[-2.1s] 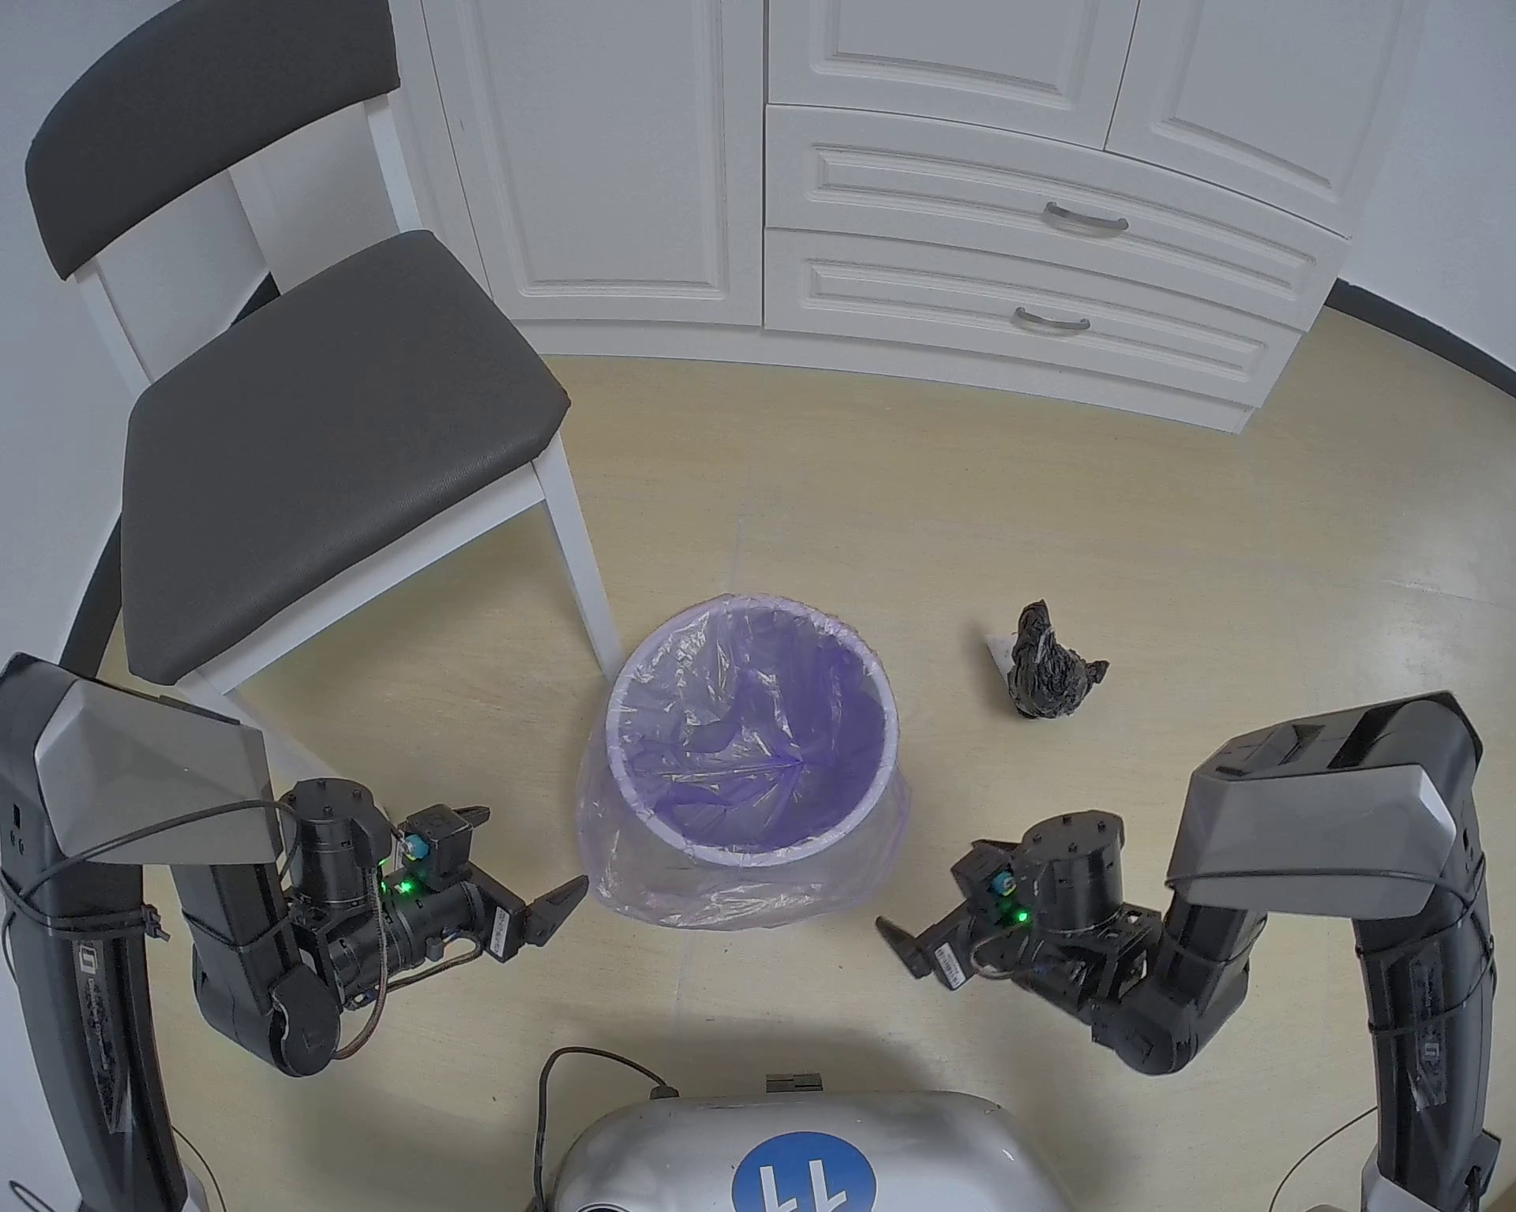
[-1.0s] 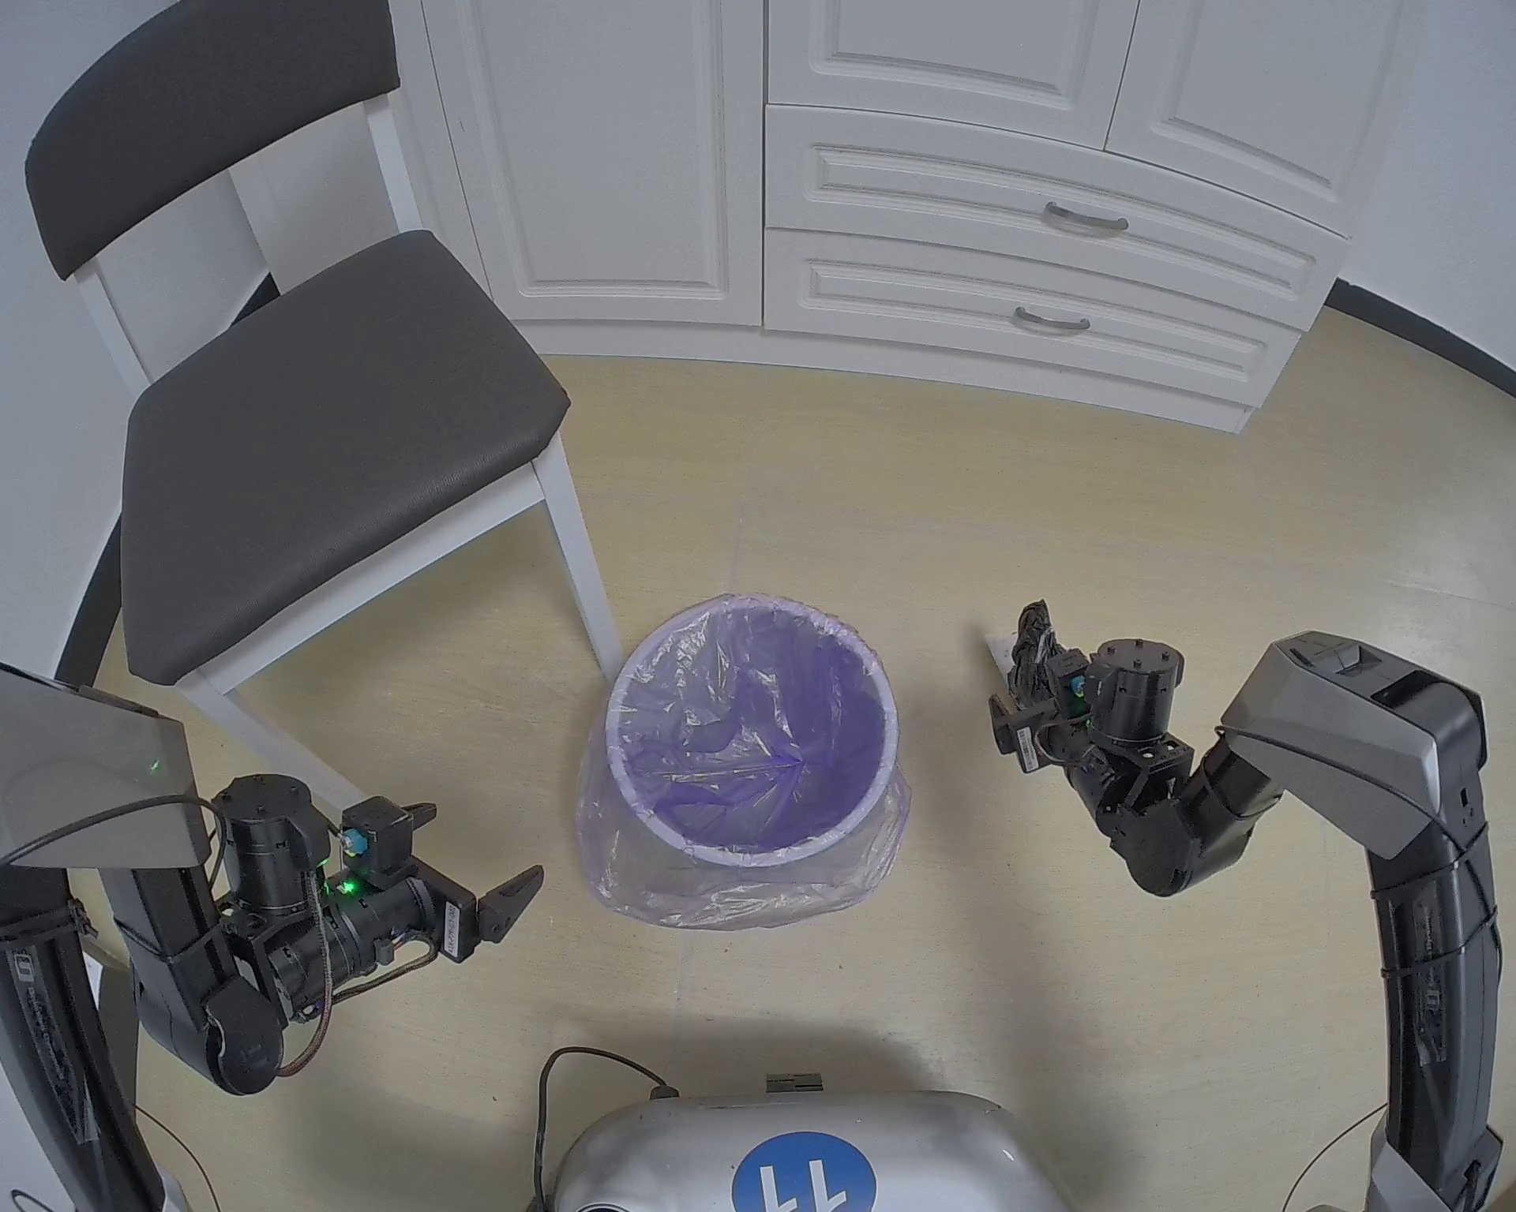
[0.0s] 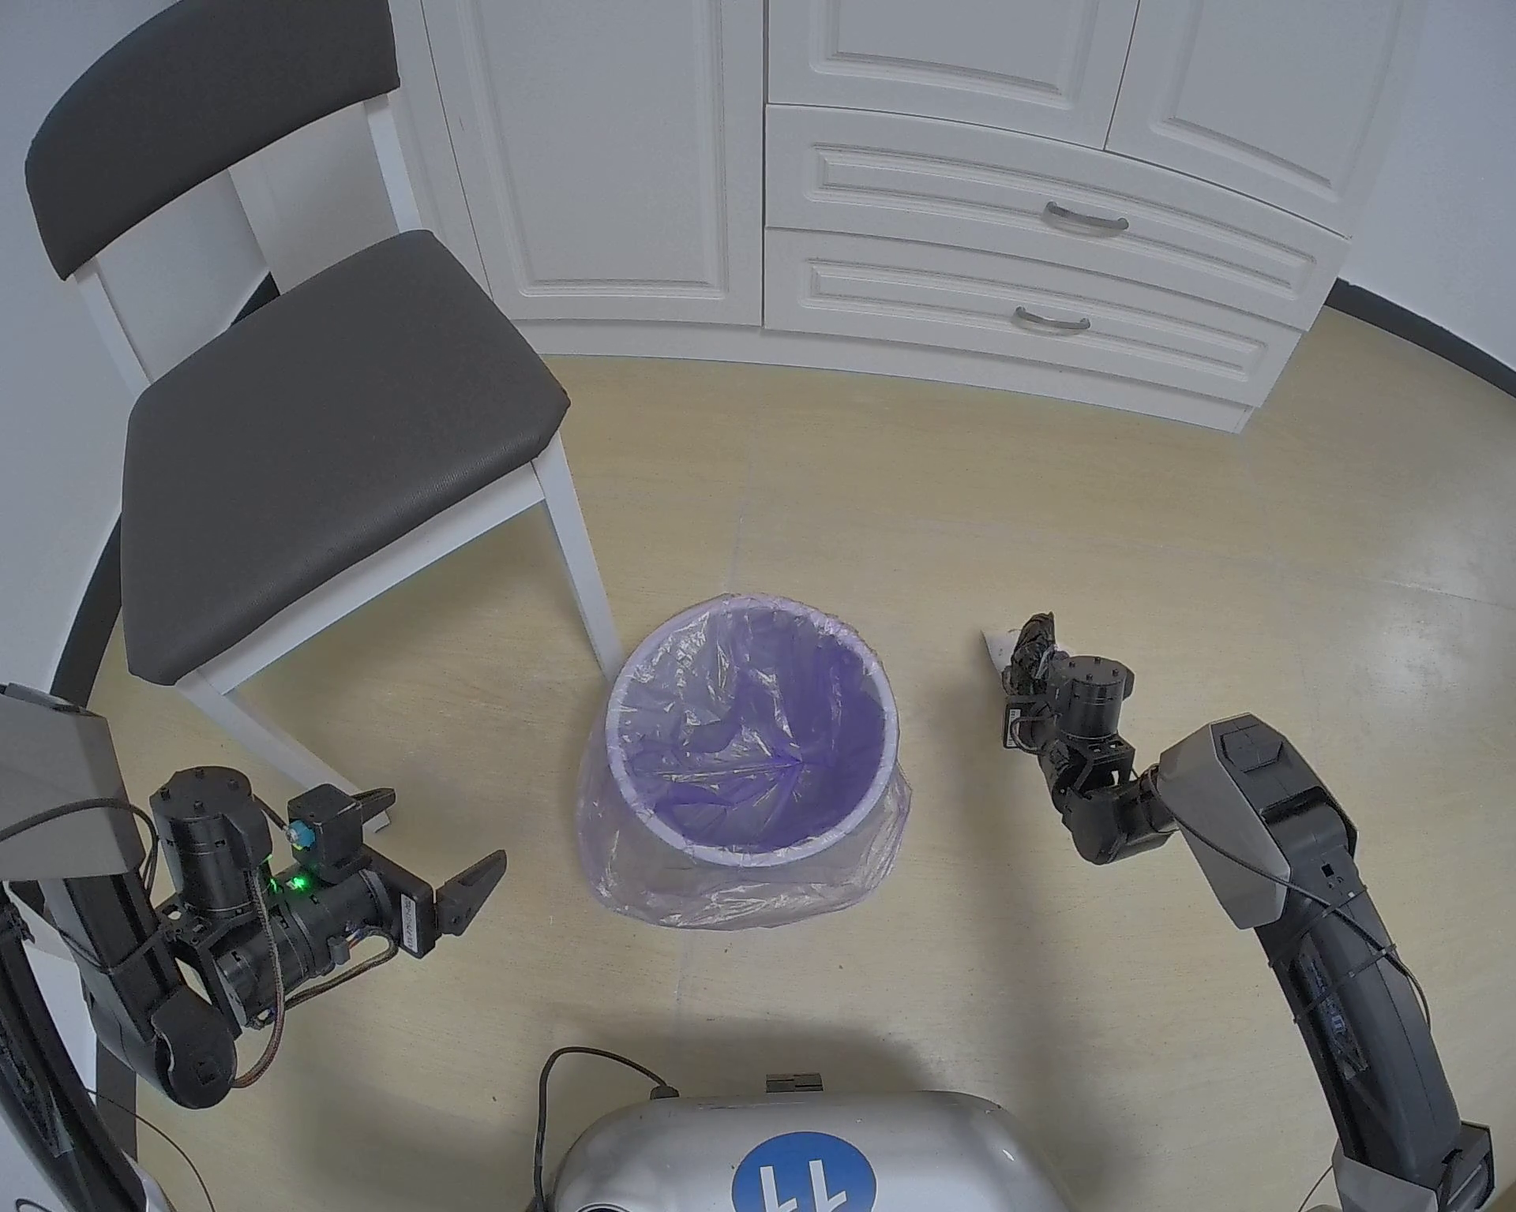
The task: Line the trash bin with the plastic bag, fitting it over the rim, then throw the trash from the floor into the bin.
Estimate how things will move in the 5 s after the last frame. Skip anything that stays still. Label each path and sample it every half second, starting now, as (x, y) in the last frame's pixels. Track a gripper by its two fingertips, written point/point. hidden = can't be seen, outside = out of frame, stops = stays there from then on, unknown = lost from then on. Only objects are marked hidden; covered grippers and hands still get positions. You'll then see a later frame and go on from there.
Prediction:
crumpled black plastic trash with white paper: (1040, 670) (1049, 652) (1038, 630) (983, 598) (887, 628) (802, 687) (792, 729) (790, 743) (786, 742) (803, 744) (795, 751)
robot's left gripper: (389, 800)/(496, 859) (372, 807)/(479, 865) (319, 805)/(432, 849) (240, 742)/(359, 773) (219, 716)/(342, 756) (208, 705)/(332, 744) stops
robot's right gripper: (1041, 684)/(1049, 684) (1059, 680)/(1065, 679) (1078, 641)/(1084, 639) (1028, 604)/(1033, 604) (931, 649)/(937, 648) (837, 706)/(844, 706) (828, 738)/(835, 739) (821, 764)/(828, 765) (806, 752)/(813, 753) (841, 756)/(848, 756) (826, 763)/(833, 763)

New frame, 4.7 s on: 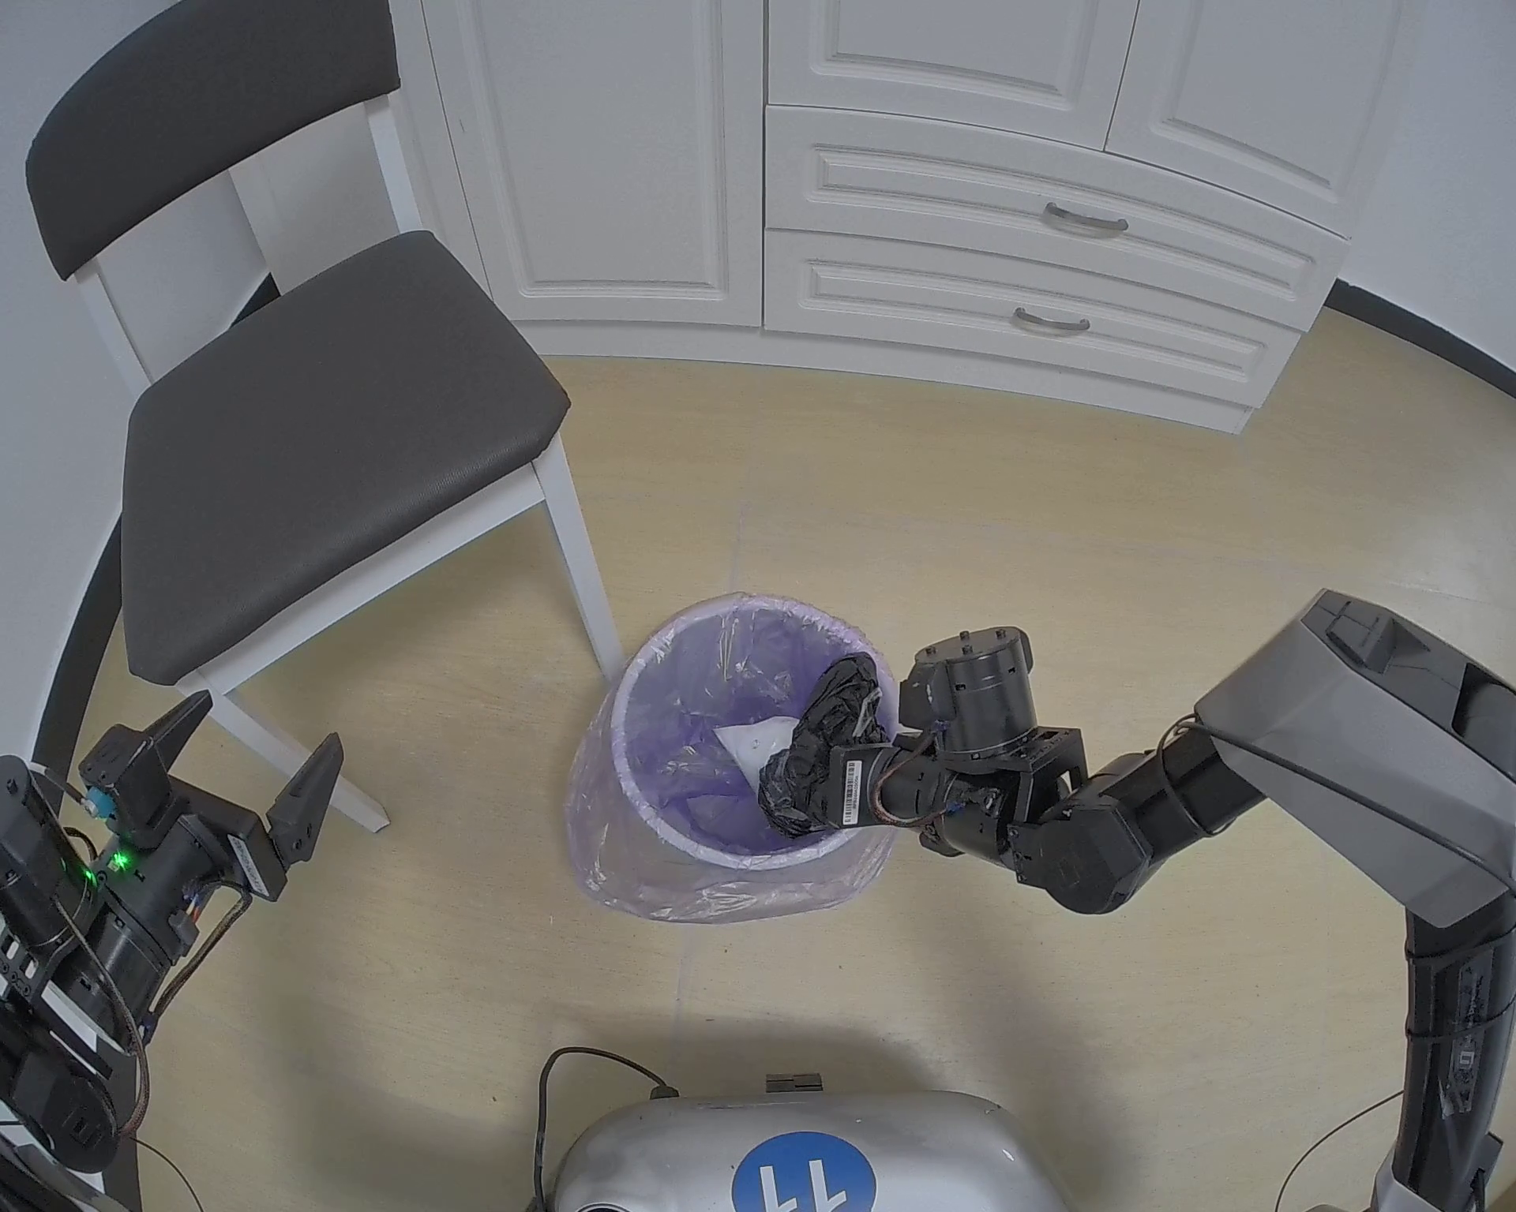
crumpled black plastic trash with white paper: (812, 748) (784, 753) (772, 762) (760, 776) (756, 786) stops
robot's left gripper: (206, 704)/(330, 743) (206, 704)/(330, 743) (207, 705)/(331, 744) (207, 705)/(330, 745) (207, 704)/(331, 744) (210, 708)/(334, 748) (209, 707)/(333, 747) (201, 700)/(325, 739) (149, 656)/(277, 698) (84, 590)/(211, 628) (27, 629)/(144, 684)
robot's right gripper: (843, 763)/(849, 762) (812, 765)/(818, 765) (786, 773)/(822, 774) (723, 737)/(833, 747) (689, 724)/(800, 739) (658, 764)/(761, 784) (696, 687)/(807, 707) (955, 707)/(1074, 676) (1291, 620)/(1391, 625) (1452, 564)/outside (1513, 662)/outside

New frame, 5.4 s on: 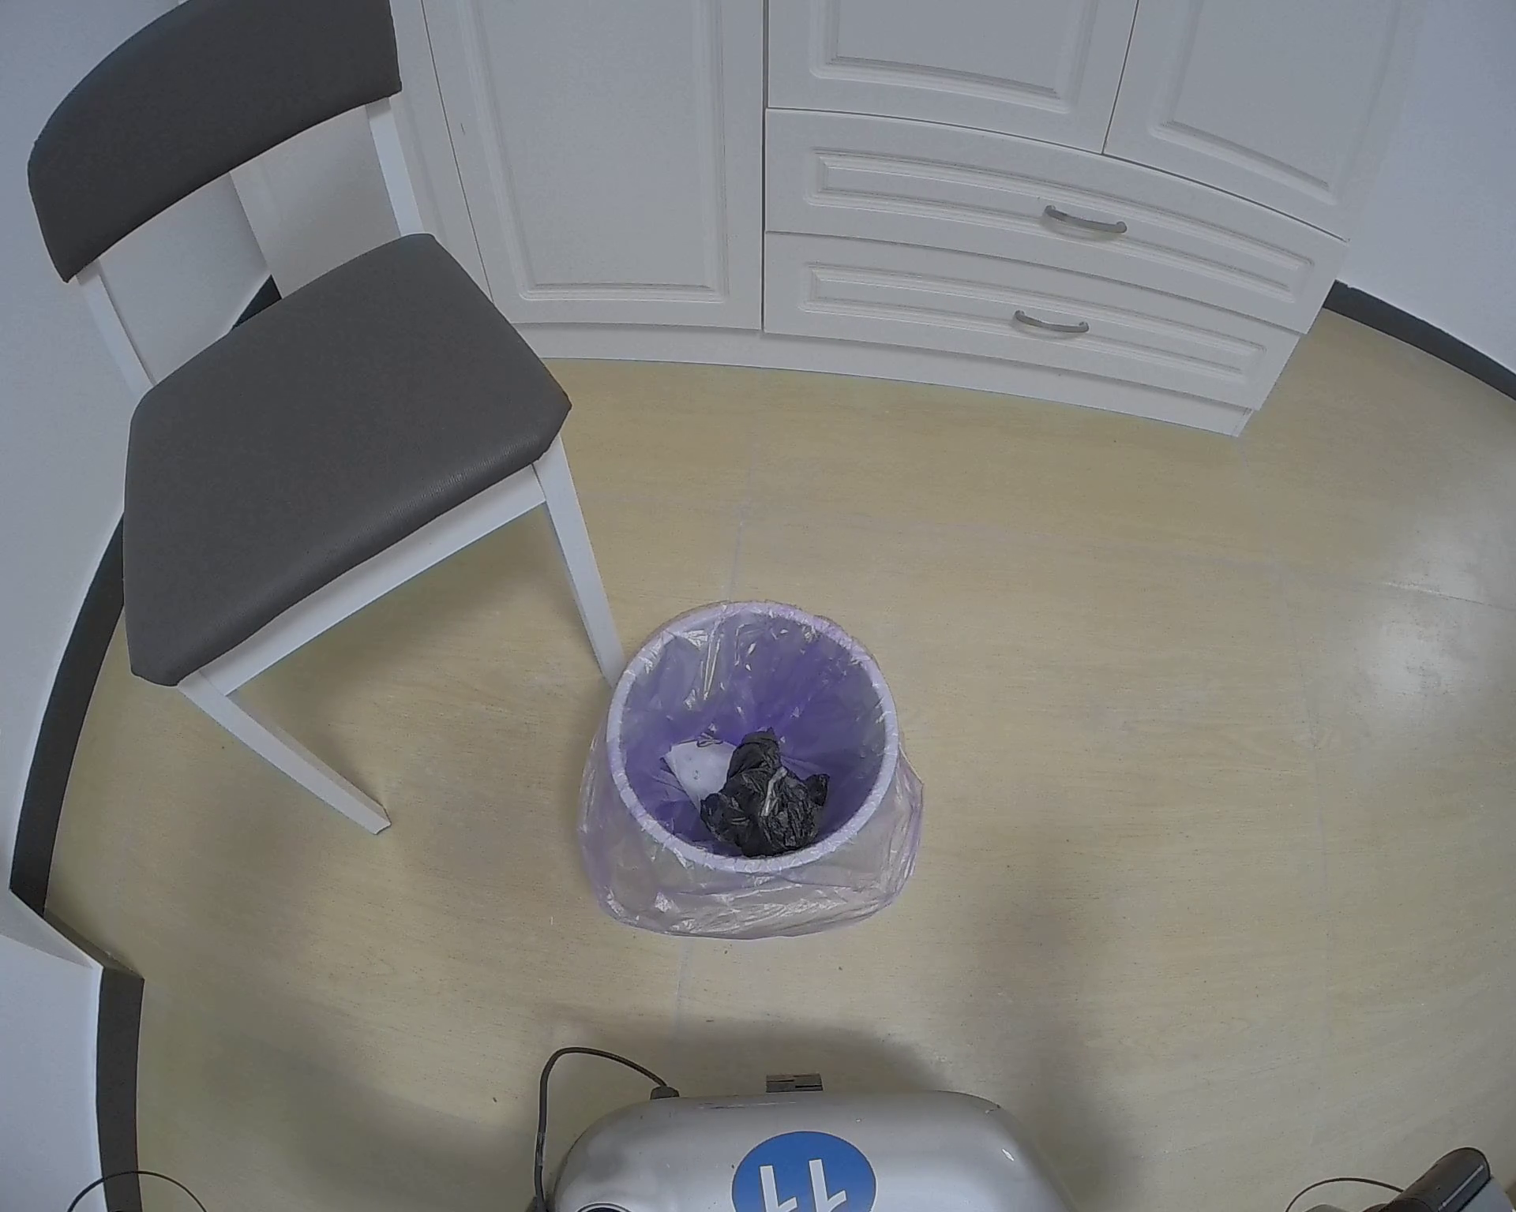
robot's left gripper: outside outside outside outside/(84, 1005) (10, 994)/(114, 1025) (13, 996)/(109, 1020) (47, 1013)/(147, 1049) (43, 1008)/(139, 1042) (45, 993)/(163, 1060) (54, 998)/(169, 1065) (66, 1015)/(174, 1070)
robot's right gripper: outside outside (1498, 946)/outside (1452, 989)/outside (1434, 1008)/(1504, 963) (1484, 960)/outside (1418, 1027)/(1492, 966) (1464, 979)/outside (1456, 986)/outside (1434, 1008)/outside (1414, 1029)/(1495, 967)

